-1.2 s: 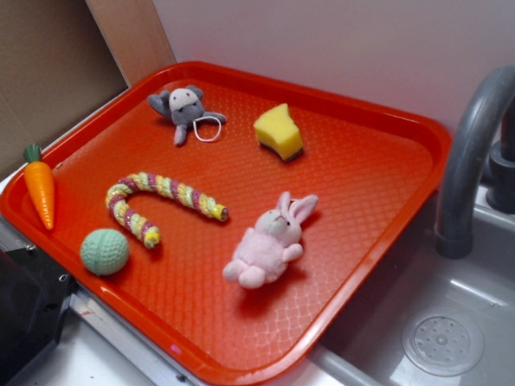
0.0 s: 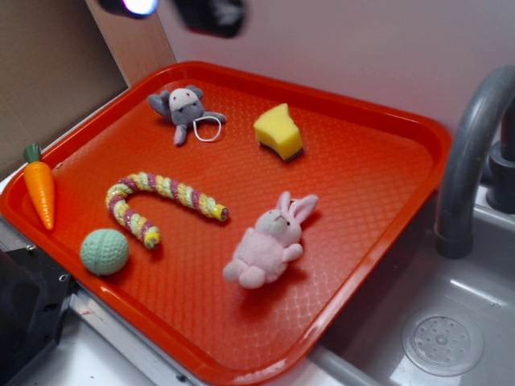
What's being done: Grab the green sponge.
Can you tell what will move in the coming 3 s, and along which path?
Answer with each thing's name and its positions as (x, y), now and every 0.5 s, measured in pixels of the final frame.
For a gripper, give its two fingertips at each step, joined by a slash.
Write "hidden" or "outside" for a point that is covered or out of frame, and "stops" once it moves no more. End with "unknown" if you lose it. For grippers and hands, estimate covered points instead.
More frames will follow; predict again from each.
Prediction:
yellow sponge with dark scouring pad: (278, 132) (278, 132) (278, 132) (278, 132) (278, 132) (265, 132) (244, 88)
robot's right gripper: (150, 20)/(211, 34) (226, 65)/(310, 56) (236, 86)/(306, 68) (262, 119)/(325, 107) (269, 143)/(330, 137) (256, 149)/(292, 146) (246, 101)/(270, 106)

